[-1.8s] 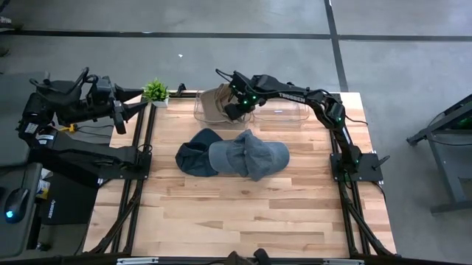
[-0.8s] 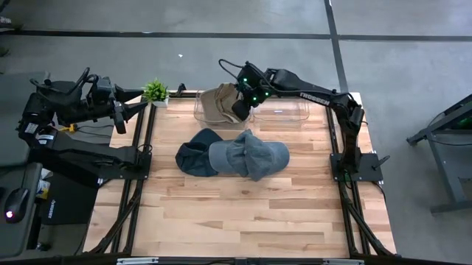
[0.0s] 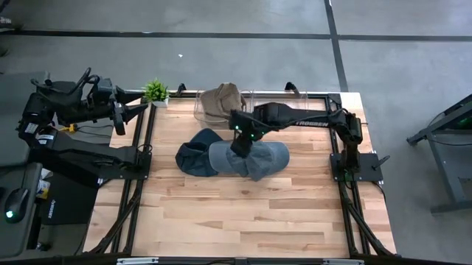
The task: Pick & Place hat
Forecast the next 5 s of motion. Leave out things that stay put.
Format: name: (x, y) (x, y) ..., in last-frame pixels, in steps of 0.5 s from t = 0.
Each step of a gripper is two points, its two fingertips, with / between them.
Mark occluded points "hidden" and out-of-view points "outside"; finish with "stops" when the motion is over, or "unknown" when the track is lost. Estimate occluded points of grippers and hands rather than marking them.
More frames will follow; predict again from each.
light blue cap: (264, 155) (264, 155) (264, 155) (264, 155) (264, 155) (264, 155) (261, 155) (257, 156) (253, 157) stops
robot's left gripper: (146, 96)/(150, 105) (151, 109)/(155, 116) (184, 131)/(187, 137) (211, 145)/(215, 150) (232, 157)/(235, 163) (237, 162)/(240, 168) (237, 162)/(240, 167) (237, 163)/(239, 168) (232, 163)/(236, 168) (226, 162)/(229, 168) (226, 161)/(226, 163)
robot's right gripper: (241, 142)/(246, 135) (249, 153)/(255, 147) (270, 159)/(277, 155) (286, 158)/(293, 156) (288, 154)/(295, 153) (286, 153)/(292, 152) (281, 153)/(287, 152) (276, 156)/(281, 155) (271, 156)/(276, 154) stops

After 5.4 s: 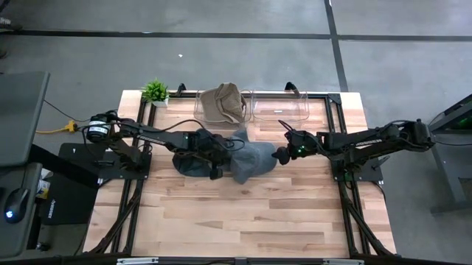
light blue cap: (252, 157) (251, 157) (249, 157) (248, 157) (246, 157) (246, 157) (244, 156) (244, 152) (245, 143) (246, 134) (253, 115)
robot's left gripper: (230, 162)/(230, 162) (234, 163)/(234, 163) (233, 165)/(233, 165) (233, 165)/(233, 165) (231, 165)/(231, 165) (230, 168)/(230, 170) (219, 157)/(220, 167) (204, 145)/(206, 154) (189, 137)/(191, 145) (177, 128)/(180, 136) (173, 125)/(176, 133)
robot's right gripper: (271, 155)/(276, 154) (269, 156)/(273, 155) (266, 155)/(270, 154) (263, 158)/(268, 157) (259, 157)/(261, 157) (259, 157)/(259, 157) (259, 157)/(259, 157) (257, 155)/(257, 155) (256, 157)/(256, 157) (265, 140)/(265, 140) (272, 119)/(272, 119)

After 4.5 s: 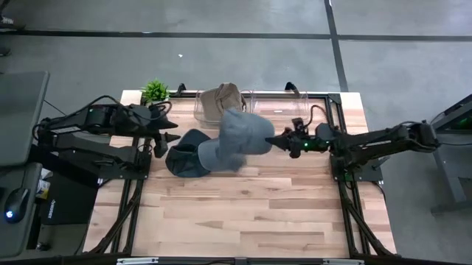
light blue cap: (246, 134) (253, 115) (260, 95) (265, 82) (276, 88) (284, 88) (287, 76) (286, 71) (281, 86) (280, 97) (280, 101)
robot's right gripper: (265, 140)/(265, 140) (272, 119)/(272, 119) (286, 96)/(286, 96) (276, 93)/(276, 93) (274, 89)/(274, 89) (284, 88)/(284, 88) (292, 79)/(292, 79) (283, 75)/(283, 75) (278, 97)/(278, 97) (274, 114)/(274, 114) (273, 116)/(273, 116)

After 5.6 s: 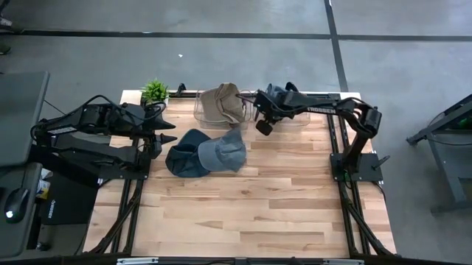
robot's left gripper: (174, 129)/(176, 138) (173, 129)/(175, 138) (173, 129)/(175, 138) (173, 130)/(175, 139) (176, 131)/(179, 139) (174, 142)/(179, 149) (162, 150)/(167, 156) (164, 145)/(170, 153) (171, 147)/(180, 155) (179, 148)/(186, 155) (182, 150)/(183, 151)
robot's right gripper: (269, 118)/(270, 117) (263, 122)/(266, 118) (259, 120)/(264, 116) (266, 101)/(272, 97) (252, 124)/(255, 118) (248, 150)/(249, 142) (248, 161)/(248, 152) stops

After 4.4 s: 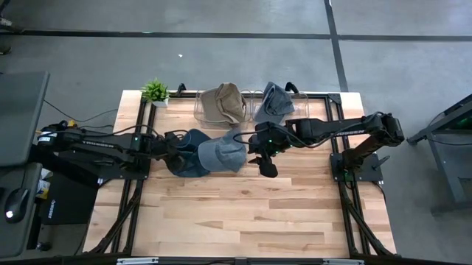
dark teal cap: (190, 155) (190, 155) (185, 153) (177, 146) (183, 134) (197, 116) (206, 99) (210, 87) (212, 88) stops
robot's left gripper: (179, 148)/(186, 156) (181, 149)/(184, 152) (182, 149)/(182, 149) (172, 139)/(172, 139) (172, 128)/(172, 128) (184, 113)/(184, 113) (192, 99)/(192, 99) (194, 89)/(194, 89) (195, 88)/(195, 88) (198, 89)/(198, 89) (195, 83)/(195, 83)
robot's right gripper: (249, 163)/(248, 155) (249, 163)/(249, 154) (249, 161)/(249, 153) (248, 159)/(249, 151) (248, 157)/(249, 150) (238, 148)/(241, 141) (232, 139)/(235, 132) (228, 127)/(231, 119) (226, 115)/(230, 106) (222, 116)/(226, 108) (213, 122)/(217, 113)

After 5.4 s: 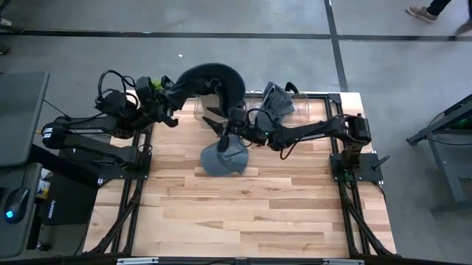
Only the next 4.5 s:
robot's left gripper: (193, 81)/(193, 81) (190, 80)/(190, 80) (190, 81)/(190, 81) (190, 82)/(190, 82) (195, 85)/(195, 85) (198, 88)/(198, 88) (205, 93)/(205, 93) (207, 94)/(207, 94) (209, 96)/(209, 96) (208, 95)/(209, 103)
robot's right gripper: (203, 118)/(207, 110) (205, 110)/(209, 102) (205, 109)/(210, 101) (208, 105)/(213, 97) (210, 102)/(214, 93) (210, 100)/(215, 92) (208, 97)/(212, 88) (209, 93)/(212, 86) (211, 89)/(211, 89) (210, 90)/(210, 90)

